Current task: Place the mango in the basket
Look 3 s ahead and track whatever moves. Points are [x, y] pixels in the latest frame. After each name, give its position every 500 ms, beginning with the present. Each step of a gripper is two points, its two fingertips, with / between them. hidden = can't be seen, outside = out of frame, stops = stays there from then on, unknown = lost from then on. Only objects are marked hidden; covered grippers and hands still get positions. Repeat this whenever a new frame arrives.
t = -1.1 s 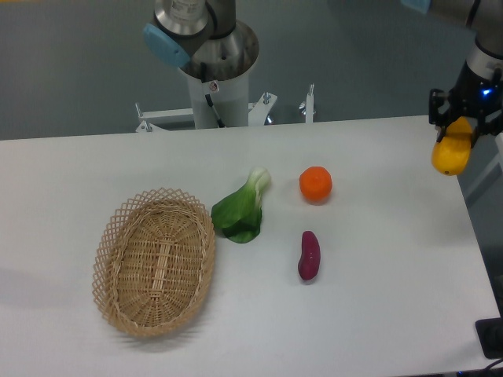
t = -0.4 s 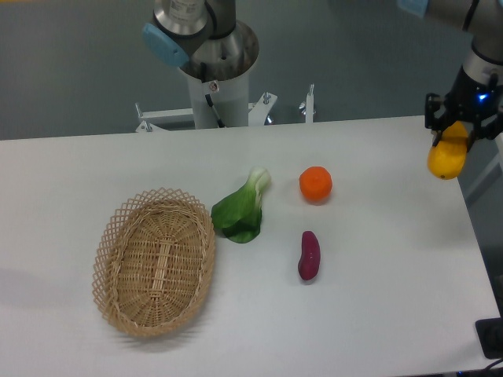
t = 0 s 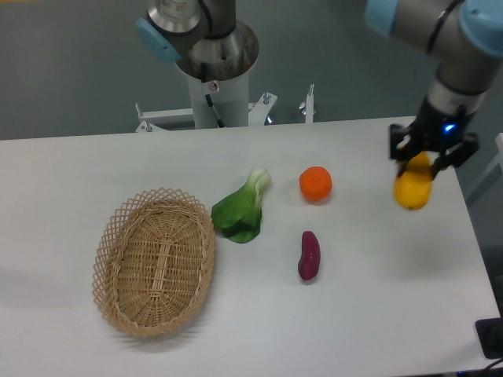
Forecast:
yellow mango: [414, 181] [307, 231] [221, 266] [177, 274] [158, 271] [153, 268] [153, 265]
gripper: [434, 174]/[405, 170] [324, 219]/[296, 217] [236, 258]/[208, 256] [190, 268]/[164, 264] [170, 265]/[146, 260] [181, 265]/[138, 255] [247, 255]/[200, 250]

